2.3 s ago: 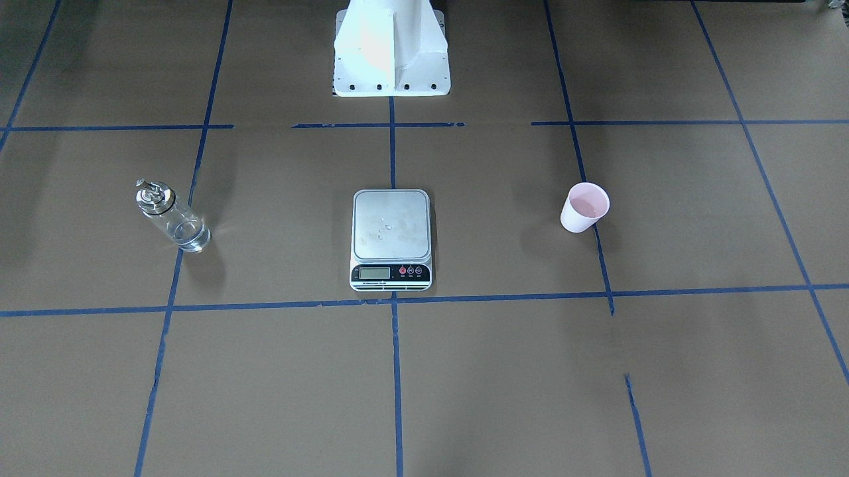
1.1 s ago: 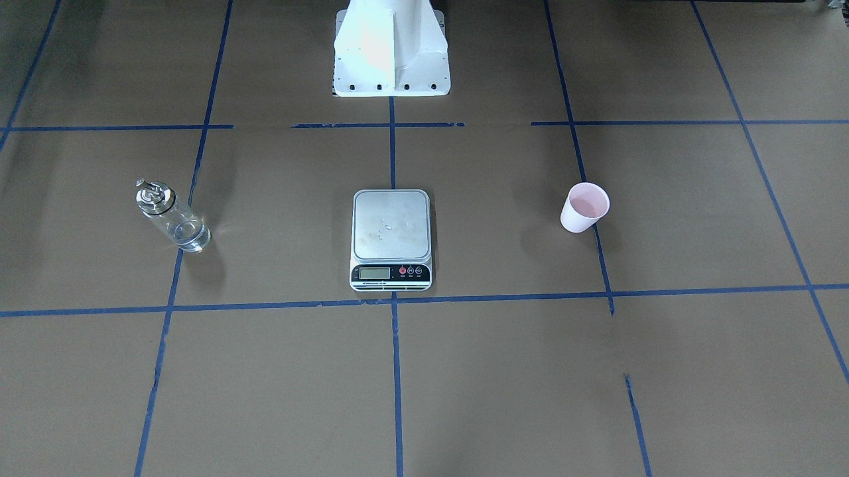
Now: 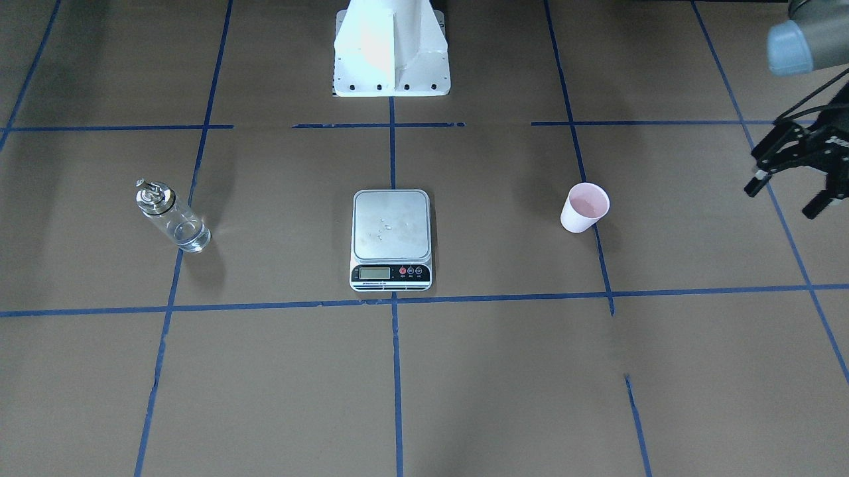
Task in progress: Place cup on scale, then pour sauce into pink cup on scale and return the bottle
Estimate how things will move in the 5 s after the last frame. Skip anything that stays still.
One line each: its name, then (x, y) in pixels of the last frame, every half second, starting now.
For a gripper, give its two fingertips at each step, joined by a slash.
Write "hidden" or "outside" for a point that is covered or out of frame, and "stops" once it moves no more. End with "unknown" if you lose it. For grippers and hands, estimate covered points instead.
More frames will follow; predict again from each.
pink cup: (584, 208) (584, 208) (584, 208) (584, 208) (552, 208) (499, 207) (446, 207) (404, 209) (390, 213) stops
right gripper: (749, 193)/(809, 216) (640, 199)/(677, 204) (616, 200)/(641, 202) (605, 199)/(620, 201) (570, 199)/(580, 200) (518, 199)/(526, 201) (465, 199)/(472, 201) (424, 202)/(431, 205) (409, 207)/(416, 210) (407, 213)/(415, 214) (409, 209)/(437, 212)

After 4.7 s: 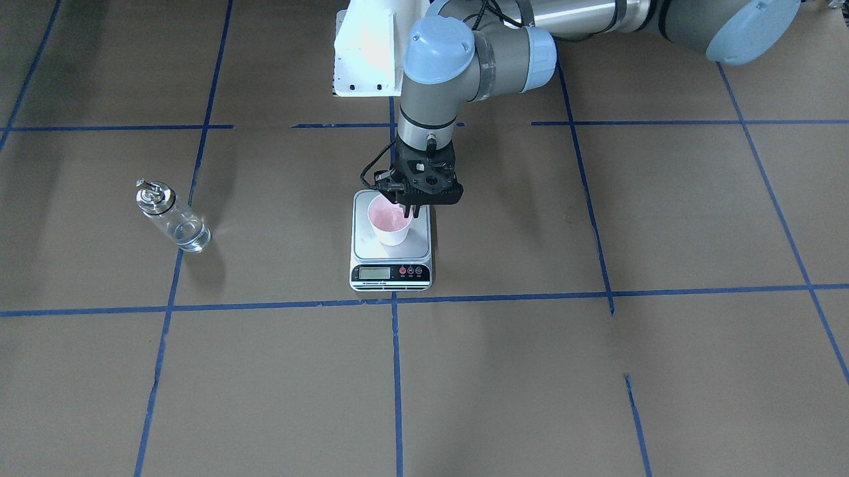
left gripper: outside outside outside outside outside outside outside outside outside (32, 136)/(85, 111) (56, 137)/(111, 115)
right gripper: (406, 215)/(415, 216) (411, 205)/(450, 210) (420, 196)/(479, 204) (436, 189)/(497, 197) (467, 186)/(529, 196) (508, 186)/(571, 199) (629, 182)/(683, 197) (759, 179)/(803, 194) outside outside outside

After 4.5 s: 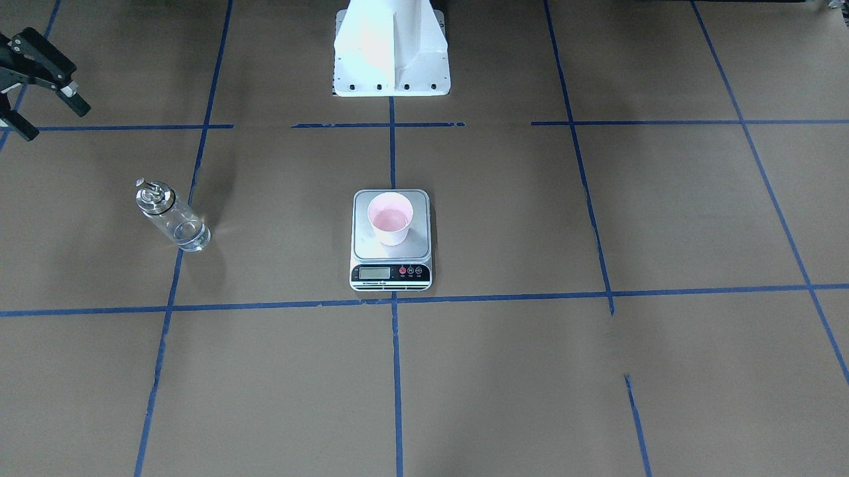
left gripper: (32, 136)/(85, 111) (58, 137)/(114, 115) (85, 138)/(143, 119) (109, 140)/(169, 123) (121, 143)/(182, 127) (133, 147)/(195, 132) (139, 148)/(203, 134) (136, 150)/(199, 138) (129, 153)/(192, 144) (123, 158)/(185, 151) (123, 171)/(182, 163)

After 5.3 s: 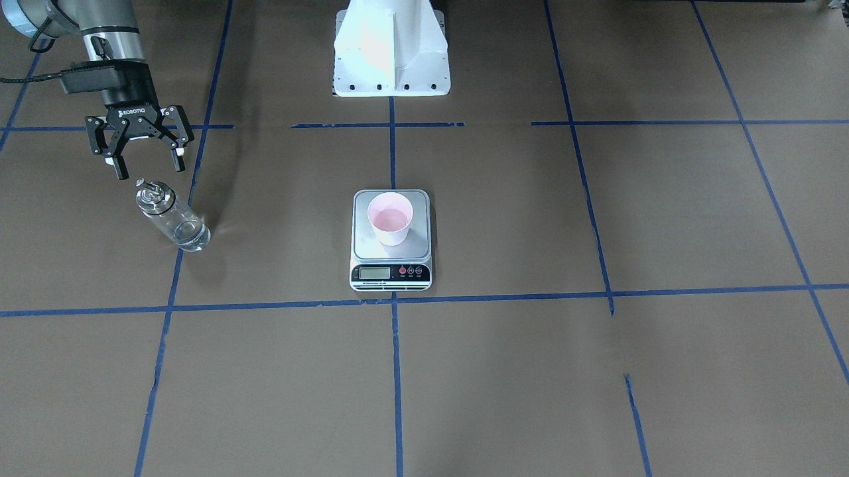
clear glass bottle with metal spout: (174, 219) (174, 219) (174, 219) (174, 219) (174, 219) (174, 219) (174, 219) (174, 218) (175, 215) (179, 211) (189, 199)
left gripper: (123, 178)/(180, 170) (133, 194)/(187, 185) (140, 203)/(196, 194) (147, 211)/(205, 202) (151, 219)/(209, 209) (153, 225)/(210, 216) (155, 232)/(211, 222) (158, 235)/(210, 226) (160, 235)/(207, 226) (164, 234)/(207, 225) (173, 225)/(217, 220)

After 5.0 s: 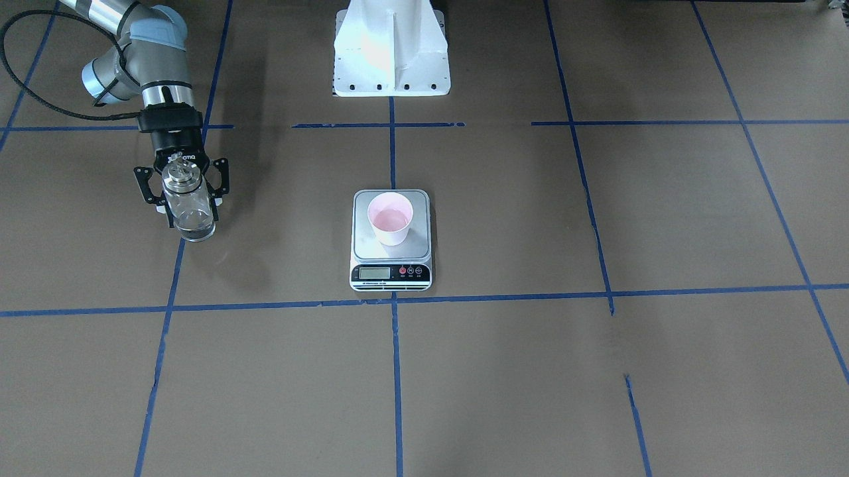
clear glass bottle with metal spout: (188, 199) (200, 197) (212, 195) (224, 194) (234, 198) (246, 202) (267, 199) (287, 196) stops
left gripper: (172, 225)/(216, 220) (180, 222)/(226, 219) (188, 219)/(235, 218) (195, 216)/(244, 217) (202, 217)/(247, 220) (211, 218)/(251, 222) (233, 212)/(265, 220) (255, 207)/(280, 218) (264, 208)/(283, 218) stops

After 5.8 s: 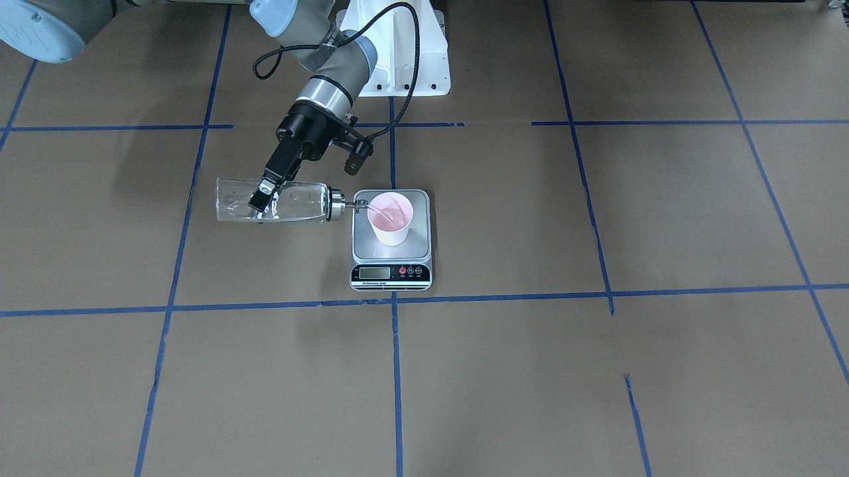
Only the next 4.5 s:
clear glass bottle with metal spout: (280, 201) (278, 202) (276, 203) (277, 202) (278, 200) (280, 199) (287, 189) (295, 178) (300, 168) (253, 166)
left gripper: (255, 208)/(267, 215) (253, 209)/(265, 215) (251, 209)/(264, 215) (251, 208)/(264, 216) (252, 206)/(265, 217) (252, 204)/(265, 218) (258, 199)/(281, 211) (265, 194)/(299, 202) (270, 190)/(314, 193) (231, 193)/(278, 190)

